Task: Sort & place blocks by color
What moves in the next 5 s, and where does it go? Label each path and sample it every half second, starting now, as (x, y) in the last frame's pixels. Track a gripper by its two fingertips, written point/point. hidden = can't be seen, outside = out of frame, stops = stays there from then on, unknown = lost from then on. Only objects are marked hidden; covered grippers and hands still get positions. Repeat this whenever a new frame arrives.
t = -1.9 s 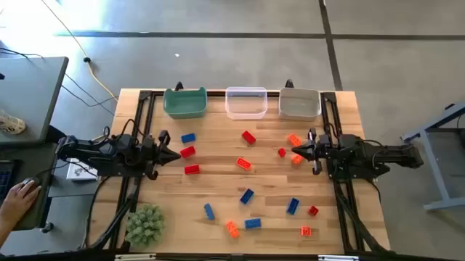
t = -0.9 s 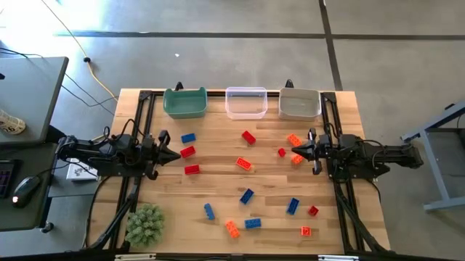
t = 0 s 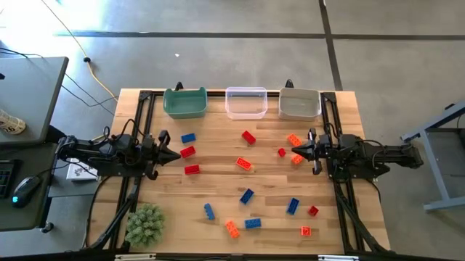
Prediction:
robot's right gripper: (291, 150)/(291, 150) (291, 150)/(291, 150) (291, 150)/(291, 150) (291, 150)/(291, 150) (291, 150)/(291, 150) (291, 147)/(291, 147) (292, 147)/(292, 147) (305, 125)/(305, 125) (306, 114)/(306, 111) (288, 127)/(291, 126) (281, 143)/(287, 141)

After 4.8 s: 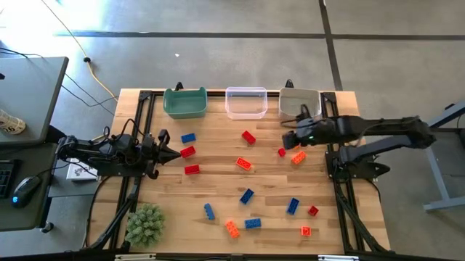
small red block: (281, 152) (281, 152) (281, 152) (281, 152) (281, 152) (281, 152) (281, 152) hidden hidden (302, 103) (303, 105)
robot's left gripper: (181, 156)/(181, 156) (181, 156)/(181, 156) (181, 156)/(181, 156) (181, 156)/(181, 156) (181, 156)/(181, 156) (181, 156)/(181, 156) (182, 155)/(182, 155) (182, 154)/(182, 154) (182, 149)/(182, 149) (183, 147)/(183, 147) (182, 144)/(182, 144)
robot's right gripper: (282, 139)/(287, 137) (279, 147)/(285, 146) (280, 149)/(285, 148) (279, 149)/(285, 147) (279, 150)/(284, 148) (279, 152)/(284, 150) (279, 153)/(282, 152) (273, 144)/(275, 143) (282, 102)/(284, 101) (298, 102)/(301, 102) (296, 98)/(305, 97)

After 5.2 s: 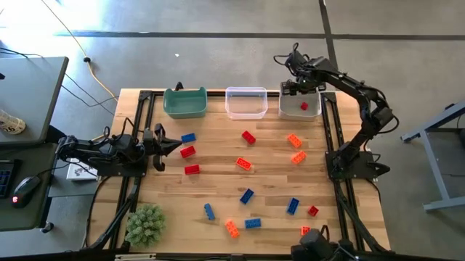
blue block: (188, 138) (188, 138) (188, 138) (188, 138) (188, 138) (188, 138) (188, 138) (188, 138) (188, 138) (189, 137) (193, 122)
robot's left gripper: (182, 143)/(182, 143) (178, 130)/(179, 134) (167, 116)/(169, 122) (185, 126)/(188, 130) (190, 122)/(193, 127) (189, 132)/(191, 138) (187, 135)/(189, 141) (186, 134)/(188, 140) (187, 136)/(188, 140) (188, 137)/(189, 141) (192, 122)/(194, 126)
robot's right gripper: (293, 93)/(302, 92) (285, 74)/(294, 73) (278, 55)/(287, 53) (272, 62)/(281, 59) (267, 68)/(275, 64) (266, 69)/(274, 65) (266, 69)/(275, 66) (267, 70)/(275, 67) (267, 70)/(275, 67) (265, 72)/(273, 69) (253, 93)/(261, 89)

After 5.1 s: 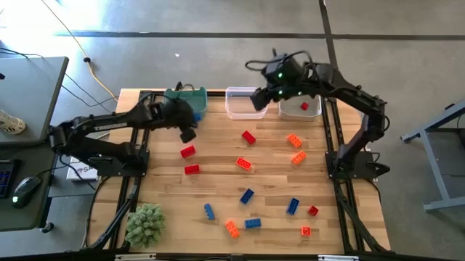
blue block: (194, 117) (189, 93) (186, 96) (186, 101) stops
robot's left gripper: (192, 116)/(193, 120) (186, 93)/(189, 97) (181, 92)/(186, 97) (182, 93)/(187, 99) (186, 95)/(192, 102) (188, 98)/(193, 105) stops
robot's right gripper: (250, 99)/(258, 94) (233, 130)/(240, 124) (226, 150)/(233, 144) (232, 162)/(239, 155) (237, 166)/(243, 159) (239, 167)/(244, 159) (239, 166)/(244, 156) (242, 169)/(247, 162) (242, 164)/(244, 160) (241, 129)/(243, 125) (244, 99)/(246, 95)

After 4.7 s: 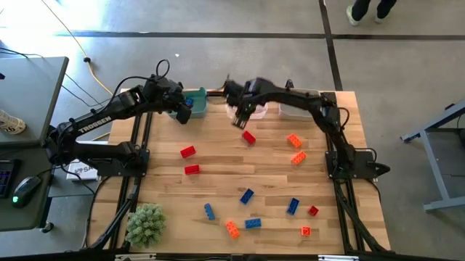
orange block: hidden hidden (251, 96) (252, 107) (252, 107) (252, 107) hidden hidden hidden hidden (252, 107)
blue block: (209, 212) (209, 212) (209, 212) (209, 212) (209, 212) (209, 212) (209, 212) (209, 212) (209, 212) (210, 211) (213, 202)
robot's left gripper: (187, 100)/(193, 105) (186, 100)/(193, 104) (190, 106)/(196, 110) (197, 118)/(201, 125) (201, 130)/(203, 139) (205, 151)/(201, 161) (208, 181)/(201, 190) (210, 199)/(202, 206) (210, 205)/(202, 211) (212, 207)/(206, 212) (211, 205)/(208, 207)
robot's right gripper: (242, 114)/(244, 110) (244, 96)/(247, 92) (251, 104)/(253, 100) (253, 105)/(256, 98) (250, 105)/(255, 100) (243, 112)/(250, 107) (238, 124)/(246, 119) (238, 126)/(246, 121) (238, 125)/(246, 120) (238, 129)/(246, 123) (244, 133)/(252, 127)

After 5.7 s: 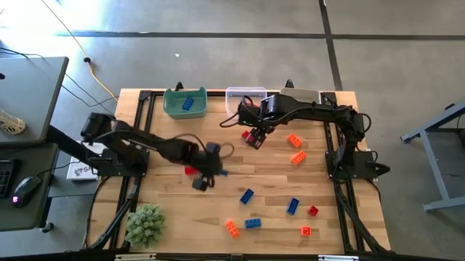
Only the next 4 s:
blue block: (221, 171) (213, 128) (195, 96) (190, 95) hidden (193, 109) stops
robot's left gripper: (219, 170)/(218, 173) (212, 125)/(213, 129) (195, 102)/(197, 104) (189, 99)/(191, 100) (189, 103)/(193, 105) (190, 103)/(197, 106) (206, 84)/(212, 88) (213, 84)/(219, 89) (209, 88)/(215, 93)
robot's right gripper: (258, 134)/(264, 125) (271, 132)/(276, 123) (286, 137)/(291, 129) (283, 142)/(290, 135) (288, 148)/(296, 142) (289, 142)/(296, 137) (289, 138)/(297, 132) (291, 144)/(298, 138) (292, 147)/(296, 144)

